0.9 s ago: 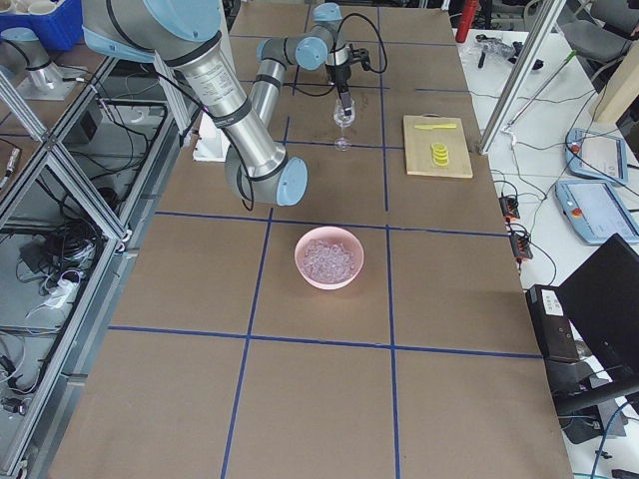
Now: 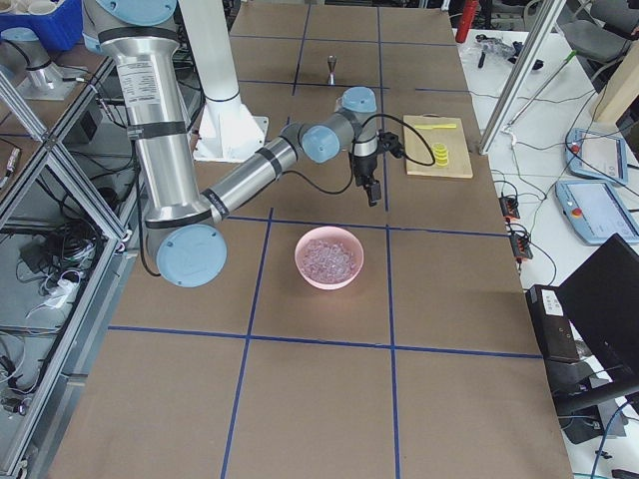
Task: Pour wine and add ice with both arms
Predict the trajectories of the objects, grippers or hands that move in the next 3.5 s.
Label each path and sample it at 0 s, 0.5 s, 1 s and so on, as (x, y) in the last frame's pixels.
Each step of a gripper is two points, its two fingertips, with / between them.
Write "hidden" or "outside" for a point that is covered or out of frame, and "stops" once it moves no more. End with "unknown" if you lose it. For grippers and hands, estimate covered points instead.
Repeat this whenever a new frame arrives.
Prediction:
robot's right gripper: (360, 190)/(372, 209) (351, 269)/(359, 295) (345, 299)/(351, 331) (343, 297)/(347, 330) (332, 307)/(333, 341) (326, 314)/(325, 348) stops

